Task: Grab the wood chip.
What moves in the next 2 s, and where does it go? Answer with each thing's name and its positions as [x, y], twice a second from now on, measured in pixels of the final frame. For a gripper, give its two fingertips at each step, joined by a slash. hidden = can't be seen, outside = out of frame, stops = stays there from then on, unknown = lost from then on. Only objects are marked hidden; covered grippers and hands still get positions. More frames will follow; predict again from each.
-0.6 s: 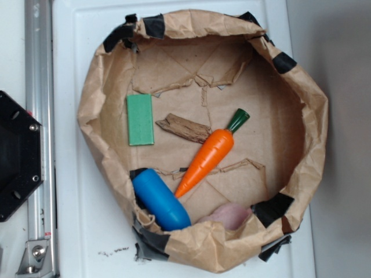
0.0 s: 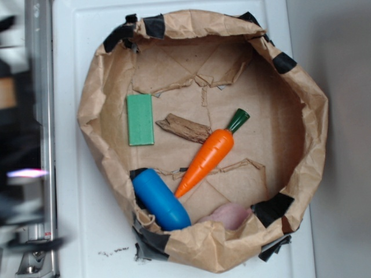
black robot gripper: outside [132, 163]/[147, 108] [163, 146]/[179, 104] [176, 144]/[189, 107] [189, 142]/[200, 110]

